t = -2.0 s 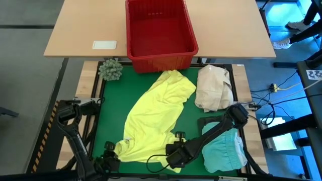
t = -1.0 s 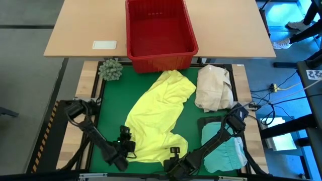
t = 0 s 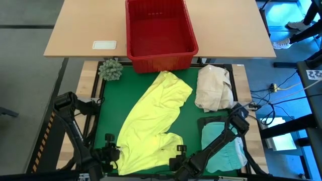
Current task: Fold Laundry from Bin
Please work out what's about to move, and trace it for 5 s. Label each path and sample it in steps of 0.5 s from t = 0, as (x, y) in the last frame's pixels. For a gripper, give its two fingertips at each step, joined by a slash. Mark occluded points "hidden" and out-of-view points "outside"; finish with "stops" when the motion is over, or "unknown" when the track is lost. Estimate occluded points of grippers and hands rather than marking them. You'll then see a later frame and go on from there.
robot's left gripper: (120, 147)/(119, 150) (114, 164)/(113, 168) (112, 166)/(109, 172) (112, 152)/(108, 157) (117, 153)/(112, 157) (113, 150)/(108, 153) (112, 148)/(107, 151) (109, 150)/(104, 153) (119, 150)/(114, 153) (122, 153)/(117, 156) (123, 152)/(118, 156)
robot's right gripper: (176, 162)/(176, 161) (174, 170)/(174, 163) (175, 168)/(175, 159) (174, 166)/(174, 158) (174, 166)/(174, 157) (175, 168)/(175, 159) (175, 168)/(175, 159) (177, 167)/(177, 158) (174, 171)/(174, 162) (173, 171)/(173, 162) (171, 167)/(171, 158)

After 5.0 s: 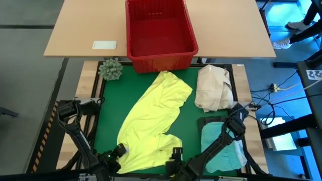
yellow t-shirt: (151, 127) (151, 127) (151, 127) (152, 128) (151, 135) (151, 137) (154, 126) (154, 127) (155, 120) (157, 113) (157, 111)
robot's left gripper: (123, 152)/(118, 156) (123, 152)/(119, 156) (124, 152)/(120, 156) (122, 155)/(122, 155) (120, 171)/(120, 171) (121, 169)/(121, 170) (127, 132)/(127, 133) (132, 139)/(131, 139) (140, 108)/(140, 108) (146, 92)/(146, 92) (144, 88)/(144, 92)
robot's right gripper: (171, 167)/(171, 158) (169, 159)/(170, 151) (167, 154)/(167, 149) (174, 153)/(174, 153) (176, 161)/(176, 161) (179, 154)/(179, 154) (174, 135)/(174, 135) (170, 144)/(170, 144) (185, 111)/(185, 111) (187, 98)/(187, 98) (185, 99)/(187, 97)

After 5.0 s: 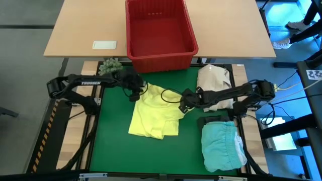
robot's left gripper: (144, 88)/(144, 92) (145, 74)/(146, 79) (148, 82)/(149, 88) (146, 123)/(145, 127) (138, 127)/(138, 131) (139, 129)/(139, 132) (139, 128)/(139, 132) (138, 129)/(139, 132) (138, 130)/(138, 133) (136, 135)/(136, 139) (138, 135)/(138, 139)
robot's right gripper: (185, 99)/(187, 97) (187, 98)/(190, 95) (184, 97)/(187, 94) (167, 108)/(167, 104) (160, 138)/(160, 133) (157, 137)/(158, 132) (159, 137)/(160, 133) (165, 133)/(165, 133) (168, 135)/(168, 135) (169, 136)/(169, 136) (170, 143)/(171, 139)

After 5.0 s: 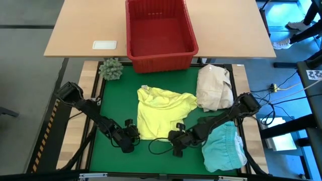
yellow t-shirt: (162, 113) (162, 113) (162, 113) (162, 115) (162, 117) (160, 120) (156, 124) (154, 126) (154, 125) (153, 123) (151, 126)
robot's left gripper: (138, 135)/(138, 139) (138, 135)/(138, 139) (138, 136)/(138, 140) (136, 137)/(136, 140) (136, 137)/(136, 141) (126, 143)/(126, 146) (118, 137)/(118, 140) (134, 135)/(134, 139) (135, 134)/(136, 138) (134, 140)/(134, 143) (132, 143)/(132, 147)
robot's right gripper: (170, 143)/(171, 139) (169, 143)/(171, 137) (168, 141)/(169, 140) (178, 142)/(178, 142) (178, 147)/(178, 147) (182, 151)/(183, 148) (180, 133)/(181, 131) (159, 123)/(159, 123) (155, 124)/(155, 124) (157, 111)/(157, 111) (153, 104)/(153, 104)

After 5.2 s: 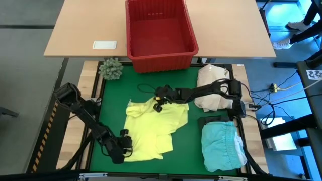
robot's left gripper: (131, 148)/(131, 152) (131, 150)/(130, 153) (132, 149)/(131, 152) (132, 149)/(131, 152) (131, 149)/(131, 152) (131, 149)/(131, 152) (131, 149)/(131, 153) (131, 149)/(131, 153) (130, 151)/(129, 155) (129, 156)/(128, 159) (133, 151)/(133, 154)
robot's right gripper: (154, 99)/(154, 99) (145, 113)/(145, 113) (139, 119)/(139, 119) (141, 99)/(141, 99) (138, 119)/(138, 119) (141, 109)/(141, 109) (141, 101)/(141, 101) stops

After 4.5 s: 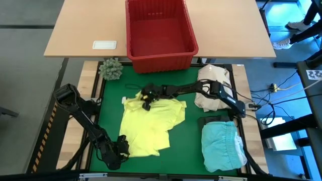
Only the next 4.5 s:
yellow t-shirt: (148, 124) (148, 127) (148, 134) (147, 139) (146, 140) (146, 140) (146, 140) stops
robot's left gripper: (129, 156)/(128, 159) (133, 151)/(133, 154) (133, 158)/(133, 158) (131, 164)/(131, 164) (131, 164)/(131, 164) (131, 164)/(131, 164) (131, 164)/(131, 164) (131, 164)/(131, 164) (129, 144)/(129, 144) (127, 119)/(127, 119)
robot's right gripper: (142, 100)/(142, 100) (142, 102)/(142, 102) (140, 109)/(140, 109) (142, 99)/(142, 99) (135, 119)/(135, 119) (138, 126)/(138, 126) (138, 107)/(138, 107) (140, 106)/(140, 106) (147, 120)/(147, 120) (159, 123)/(159, 123)

